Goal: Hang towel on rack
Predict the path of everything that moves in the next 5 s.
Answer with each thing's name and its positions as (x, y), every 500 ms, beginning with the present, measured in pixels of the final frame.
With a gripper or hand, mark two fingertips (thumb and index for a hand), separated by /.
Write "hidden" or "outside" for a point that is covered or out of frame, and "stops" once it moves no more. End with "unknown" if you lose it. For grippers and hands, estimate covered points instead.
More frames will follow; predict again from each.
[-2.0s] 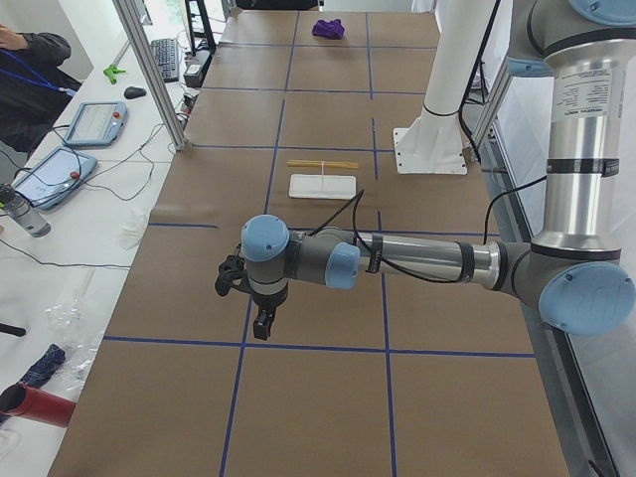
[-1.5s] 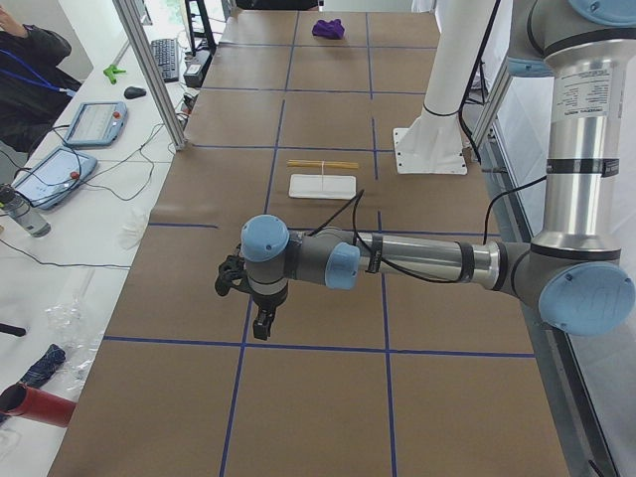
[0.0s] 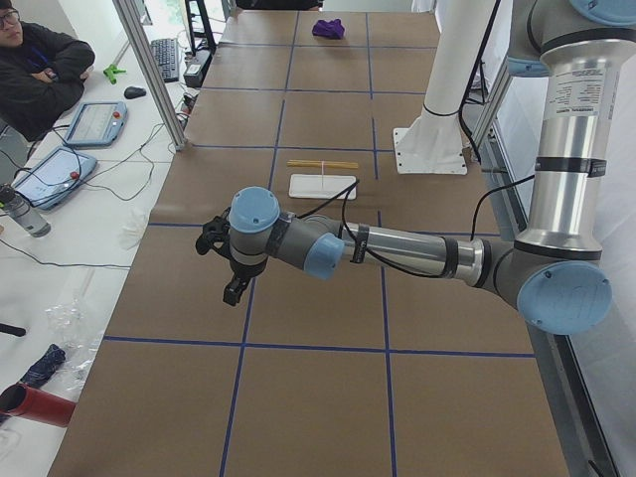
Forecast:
purple towel: (328, 29) (328, 29) (328, 29) (328, 29) (328, 29) (327, 29) (326, 29) (324, 30) (316, 18) (309, 28) (307, 60)
right gripper: outside (327, 19)/(329, 17) (329, 22)/(332, 20) (332, 26)/(335, 24) (334, 26)/(337, 25) (334, 25)/(337, 24) (330, 20)/(333, 19) (325, 16)/(328, 15) outside outside (306, 38)/(309, 37)
person's hand: (37, 74)/(31, 76) (26, 79)/(19, 82) (28, 82)/(21, 85) (31, 85)/(24, 88) stops

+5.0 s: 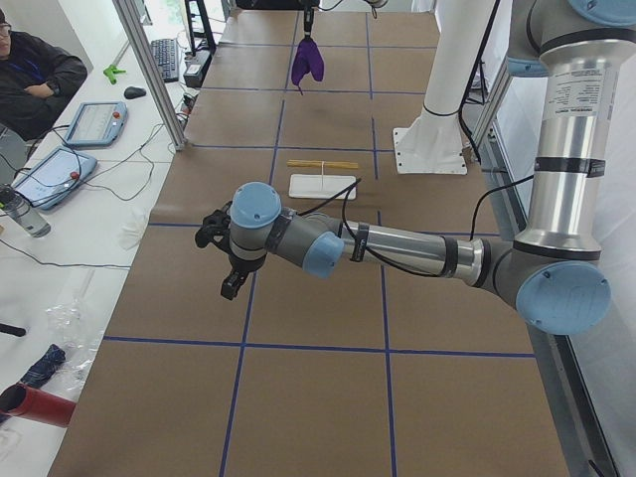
purple towel: (307, 62) (315, 93) (320, 119) (324, 141) (326, 155) (329, 165) (330, 172) stops
left gripper: (227, 299)/(233, 295) (227, 298)/(233, 294) (228, 297)/(234, 293) (228, 297)/(234, 293) (229, 296)/(235, 292) (229, 295)/(235, 291) (230, 296)/(236, 292) (233, 301)/(239, 297) (235, 307)/(241, 302) (243, 318)/(249, 313) (255, 334)/(261, 329)
right gripper: (306, 38)/(309, 37) (314, 69)/(317, 67) (320, 95)/(323, 93) (325, 117)/(328, 115) (325, 129)/(332, 125) (323, 136)/(337, 130) (319, 131)/(335, 123) (307, 94)/(318, 88) (296, 58)/(300, 54) outside outside
person's hand: (33, 86)/(26, 89) (33, 86)/(26, 89) (33, 86)/(26, 89) (33, 86)/(26, 89) (33, 86)/(26, 89) (33, 86)/(26, 89) (32, 86)/(25, 89) (28, 83)/(23, 89) (24, 81)/(22, 89) (18, 70)/(17, 77) (12, 54)/(10, 57)

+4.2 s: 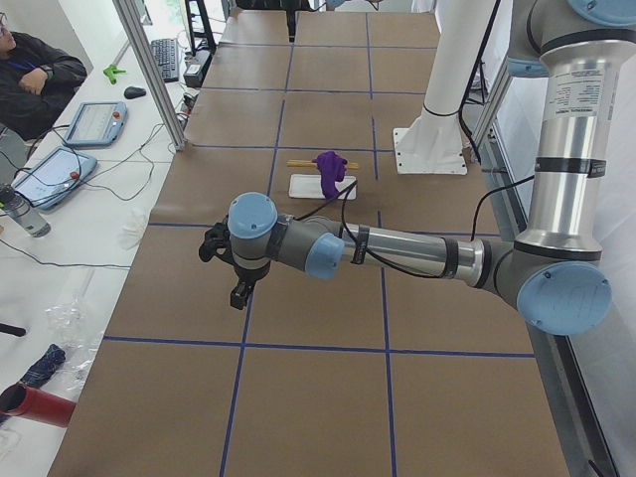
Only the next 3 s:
left gripper: (237, 309)/(242, 304) (248, 325)/(254, 320) (260, 340)/(266, 335) (272, 356)/(278, 351) stops
person's hand: (22, 80)/(21, 88) (16, 64)/(14, 68) (10, 48)/(7, 49) (4, 32)/(0, 29) (3, 38)/(0, 38) (2, 43)/(0, 47) (1, 49)/(0, 56)

